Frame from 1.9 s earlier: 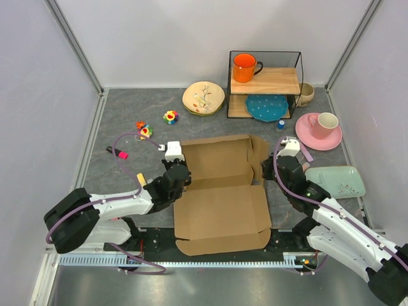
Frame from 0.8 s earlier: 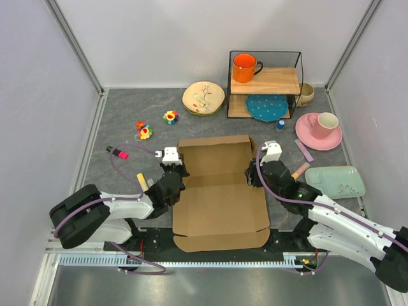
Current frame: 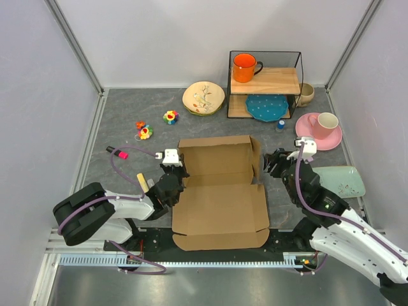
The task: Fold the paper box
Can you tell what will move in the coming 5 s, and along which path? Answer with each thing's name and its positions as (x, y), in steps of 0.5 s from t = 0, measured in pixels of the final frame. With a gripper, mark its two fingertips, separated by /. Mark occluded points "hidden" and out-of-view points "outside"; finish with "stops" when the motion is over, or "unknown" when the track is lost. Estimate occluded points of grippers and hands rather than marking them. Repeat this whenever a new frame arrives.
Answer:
brown cardboard box: (220, 193) (218, 195) (218, 195) (219, 195) (225, 189) (227, 186) (227, 188) (226, 189) (226, 187) stops
robot's left gripper: (182, 153)/(182, 153) (182, 154)/(182, 154) (183, 155)/(183, 155) (185, 155)/(185, 155) (193, 152)/(193, 152) (194, 148)/(194, 148) (196, 153)/(196, 153) (193, 152)/(193, 152) stops
robot's right gripper: (264, 153)/(277, 154) (250, 163)/(265, 163) (245, 159)/(263, 158) (250, 155)/(251, 155) (259, 154)/(259, 154) (260, 149)/(260, 149) (261, 156)/(265, 156) (259, 159)/(272, 161) (253, 158)/(268, 156) (250, 146)/(267, 146) (252, 143)/(269, 146)

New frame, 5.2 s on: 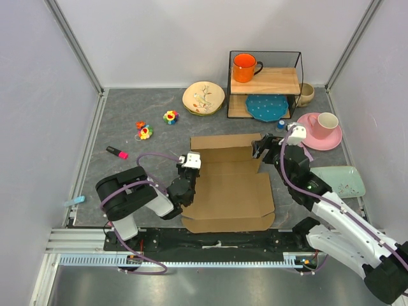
robot's left gripper: (192, 152)/(192, 152) (193, 152)/(193, 152) (185, 153)/(201, 159) (193, 158)/(207, 168) (189, 141)/(203, 142) (190, 147)/(199, 145) (193, 146)/(197, 145) (193, 148)/(197, 148) (192, 147)/(197, 146) (194, 145)/(198, 144) (191, 148)/(197, 146)
robot's right gripper: (254, 141)/(271, 144) (255, 139)/(267, 141) (255, 139)/(266, 141) (255, 139)/(266, 141) (255, 139)/(266, 141) (255, 140)/(265, 142) (256, 145)/(264, 147) (257, 151)/(265, 153) (257, 145)/(266, 148) (259, 146)/(264, 147) (259, 145)/(270, 148)

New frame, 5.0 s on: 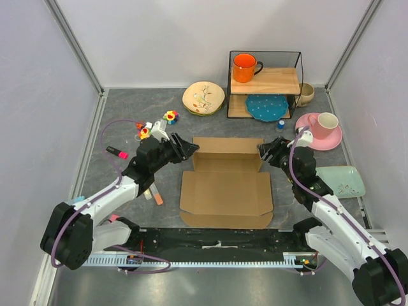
brown cardboard box: (227, 183) (227, 182) (227, 182) (227, 182) (227, 182) (227, 181) (226, 180) (221, 161) (230, 153) (246, 161) (245, 161)
robot's left gripper: (190, 148)/(198, 146) (186, 139)/(198, 136) (164, 153)/(176, 151) (155, 168)/(168, 165) (155, 171)/(167, 167) (153, 171)/(165, 167) (152, 171)/(164, 167) (145, 155)/(158, 150) (134, 145)/(147, 141) (130, 144)/(144, 140) (142, 152)/(156, 148)
robot's right gripper: (260, 145)/(270, 148) (261, 139)/(276, 144) (238, 137)/(261, 131) (229, 159)/(245, 145) (227, 161)/(236, 147) (229, 146)/(233, 140) (231, 144)/(231, 144) (245, 124)/(245, 124) (265, 122)/(265, 122) (276, 131)/(276, 131) (252, 134)/(270, 129)

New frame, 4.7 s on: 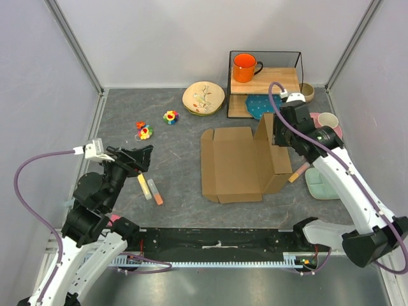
brown cardboard box: (245, 161) (245, 161) (245, 161) (245, 160) (241, 154) (221, 143) (214, 142) (232, 136) (211, 143) (198, 148) (197, 147)
robot's left gripper: (137, 148)/(151, 144) (142, 153)/(155, 150) (145, 158)/(158, 155) (145, 161)/(158, 158) (145, 161)/(158, 159) (135, 152)/(148, 150) (133, 154)/(146, 151) (136, 159)/(149, 156) (139, 164)/(151, 160) (141, 165)/(154, 161) (146, 168)/(158, 163)
robot's right gripper: (274, 137)/(284, 136) (246, 135)/(262, 126) (269, 138)/(282, 128) (273, 139)/(282, 132) (280, 133)/(280, 133) (286, 129)/(286, 129) (275, 169)/(275, 169) (264, 182)/(264, 182) (236, 178)/(237, 180) (223, 167)/(236, 178) (274, 127)/(293, 136)

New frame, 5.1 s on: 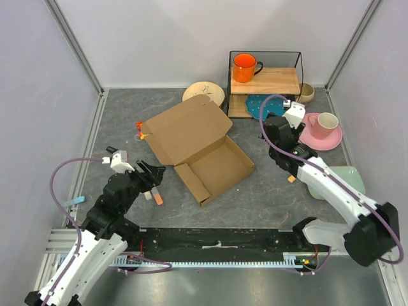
brown cardboard box: (197, 147) (197, 147) (197, 147) (203, 143) (203, 148) stops
robot's left gripper: (152, 172)/(164, 167) (162, 178)/(175, 171) (170, 184)/(183, 177) (173, 182)/(186, 175) (176, 170)/(189, 166) (180, 177)/(183, 177) (182, 175)/(182, 175) (178, 175)/(180, 175) (171, 174)/(180, 173) (167, 171)/(179, 169) (168, 164)/(178, 161)
robot's right gripper: (269, 127)/(288, 134) (240, 140)/(259, 139) (239, 154)/(252, 152) (243, 158)/(245, 158) (242, 166)/(243, 166) (244, 169)/(244, 169) (245, 173)/(246, 173) (241, 166)/(253, 166) (240, 161)/(245, 161) (240, 161)/(240, 161) (240, 161)/(240, 161)

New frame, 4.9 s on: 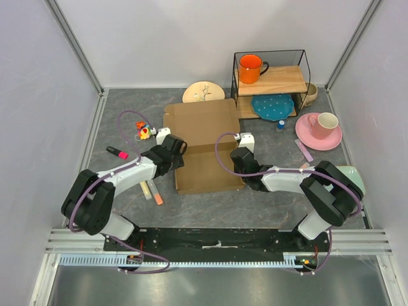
robot's left gripper: (167, 164)/(178, 161) (176, 162)/(176, 162) (170, 162)/(177, 161) (175, 168)/(175, 168) (167, 171)/(181, 168) (177, 181)/(177, 181) (176, 180)/(176, 180) (176, 180)/(176, 180) (176, 180)/(176, 180) (162, 179)/(181, 174) (157, 168)/(177, 161)
robot's right gripper: (240, 161)/(240, 161) (239, 161)/(239, 161) (239, 161)/(239, 161) (238, 162)/(238, 162) (238, 162)/(238, 162) (238, 162)/(238, 162) (237, 160)/(246, 159) (236, 157)/(243, 156) (236, 156)/(237, 155) (231, 156)/(250, 153) (257, 128)/(278, 132)

